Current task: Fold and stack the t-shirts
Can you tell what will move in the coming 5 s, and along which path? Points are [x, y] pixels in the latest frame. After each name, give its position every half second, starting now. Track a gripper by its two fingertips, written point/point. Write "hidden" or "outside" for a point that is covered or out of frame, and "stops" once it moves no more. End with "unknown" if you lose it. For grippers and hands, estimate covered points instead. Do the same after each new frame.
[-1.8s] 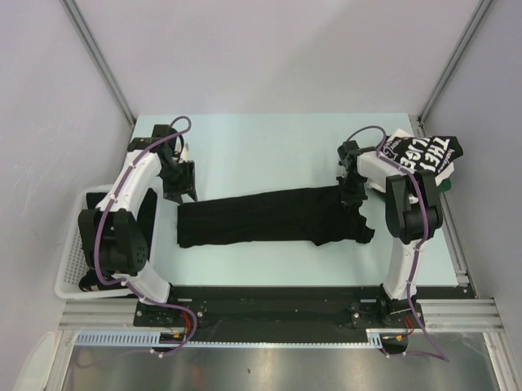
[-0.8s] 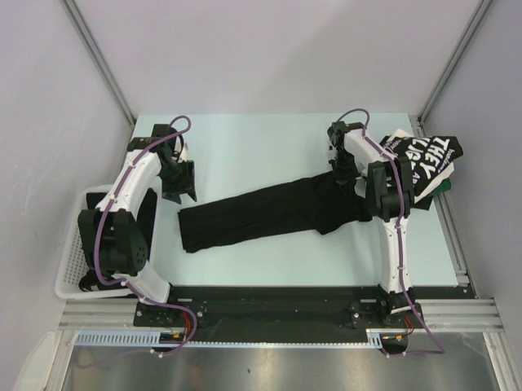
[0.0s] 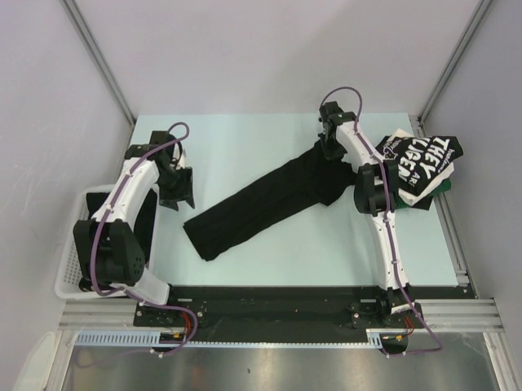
robot's left gripper: [179, 209]/[194, 207] [178, 215]/[193, 213] [177, 217]/[193, 215] [182, 220]/[203, 216] [193, 231]/[218, 228] [193, 211]/[219, 209] [190, 217]/[215, 216] [188, 227]/[212, 226] [185, 227]/[204, 226] [195, 230]/[201, 229] [199, 237]/[200, 237]
robot's right gripper: [332, 164]/[333, 164] [319, 150]/[321, 149] [305, 138]/[309, 138] [309, 131]/[327, 126] [324, 108]/[352, 102] [333, 120]/[362, 112] [340, 119]/[371, 112] [340, 122]/[371, 115] stops

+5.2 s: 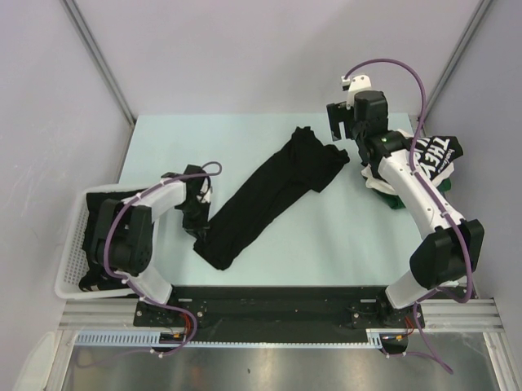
robot's left gripper: [203, 240]/[205, 240] [215, 250]/[218, 250] [202, 230]/[205, 230] [192, 229]/[196, 229] [189, 224]/[202, 225] [164, 205]/[194, 203] [155, 204]/[186, 201] [148, 205]/[180, 201] [145, 210]/[177, 207] stops
robot's right gripper: [337, 125]/[368, 117] [331, 135]/[360, 128] [331, 136]/[360, 129] [325, 138]/[353, 132] [277, 195]/[302, 188] [245, 241]/[268, 231] [233, 259]/[254, 245] [223, 257]/[242, 240] [205, 254]/[223, 235] [223, 263]/[241, 243] [233, 257]/[234, 255]

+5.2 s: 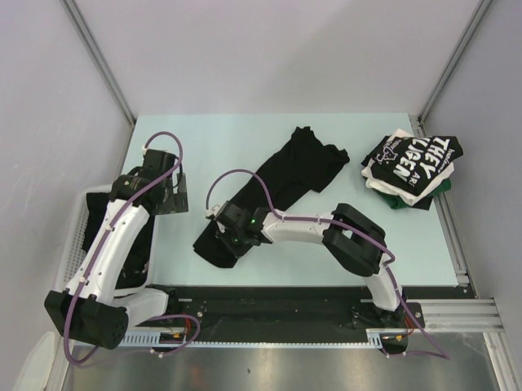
black t-shirt: [271, 195] [274, 198] [282, 203] [291, 213] stops
robot's left gripper: [145, 211]/[177, 208] [147, 210]/[179, 208] [150, 193]/[181, 191] [163, 181]/[192, 179] [179, 179]/[207, 176] [197, 186]/[222, 184] [212, 169]/[236, 168] [212, 172]/[236, 171] [207, 178]/[232, 177] stops
robot's right gripper: [234, 256]/[234, 256] [240, 257]/[240, 257] [265, 264]/[265, 264] [291, 275]/[291, 275] [295, 286]/[308, 281] [296, 220]/[312, 216] [315, 182]/[331, 179] [324, 150]/[342, 148] [333, 157]/[352, 156] [329, 156]/[344, 157] [322, 151]/[322, 151]

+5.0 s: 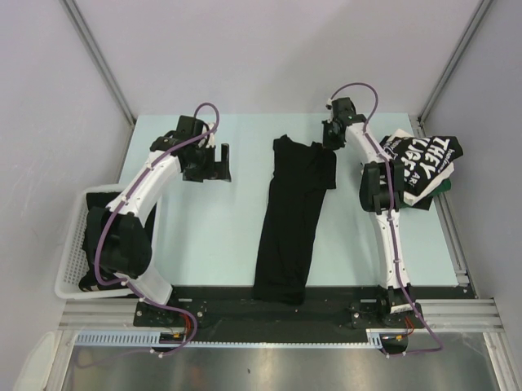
black t-shirt: [292, 215] [291, 212] [290, 201] stops
robot's left gripper: [204, 180]/[230, 180] [202, 191]/[228, 191] [203, 201]/[229, 202] [213, 206]/[237, 205] [216, 207]/[239, 207] [213, 215]/[236, 216] [213, 222]/[236, 225] [214, 223]/[237, 225] [214, 223]/[238, 225] [214, 224]/[238, 226] [224, 251]/[244, 249]
robot's right gripper: [322, 152]/[323, 152] [312, 143]/[312, 143] [303, 130]/[303, 130] [301, 120]/[321, 121] [304, 127]/[331, 126] [311, 220]/[339, 216] [307, 238]/[334, 240] [308, 246]/[332, 251] [313, 259]/[333, 264] [310, 262]/[322, 265] [311, 262]/[315, 263]

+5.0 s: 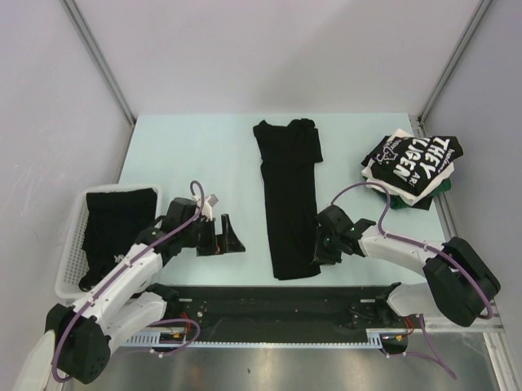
black t-shirt: [290, 197] [291, 197] [292, 197] [293, 196] [293, 196] [293, 196] [292, 190] [290, 177] [290, 172] [290, 169] [290, 167]
robot's left gripper: [224, 251]/[244, 249] [254, 261]/[273, 257] [269, 266]/[289, 265] [282, 272]/[301, 272] [292, 276]/[295, 276] [293, 274]/[293, 274] [283, 262]/[283, 262] [271, 230]/[271, 230] [269, 204]/[269, 204] [271, 185]/[271, 185] [270, 180]/[270, 180]
robot's right gripper: [311, 262]/[315, 263] [314, 260]/[317, 261] [320, 257]/[323, 257] [321, 256]/[324, 257] [324, 256]/[326, 256] [323, 257]/[325, 258] [319, 251]/[321, 251] [309, 222]/[311, 222] [308, 199]/[309, 199] [304, 179]/[305, 179] [304, 176]/[306, 177]

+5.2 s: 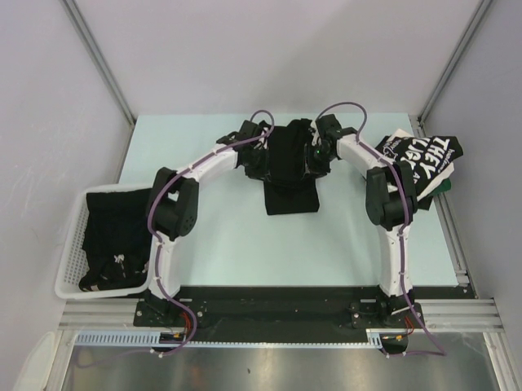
robot's left gripper: [267, 180]/[270, 180] [256, 177]/[267, 177] [224, 164]/[240, 163] [216, 181]/[232, 180] [208, 194]/[224, 193] [206, 203]/[223, 202] [228, 208]/[245, 204] [239, 204]/[255, 200] stops
robot's right gripper: [302, 178]/[308, 179] [298, 160]/[307, 161] [294, 181]/[294, 181] [292, 195]/[292, 195] [286, 185]/[286, 185] [290, 163]/[290, 163] [312, 176]/[313, 176] [314, 191]/[324, 193] [314, 203]/[323, 204] [312, 207]/[321, 209] [312, 208]/[312, 208]

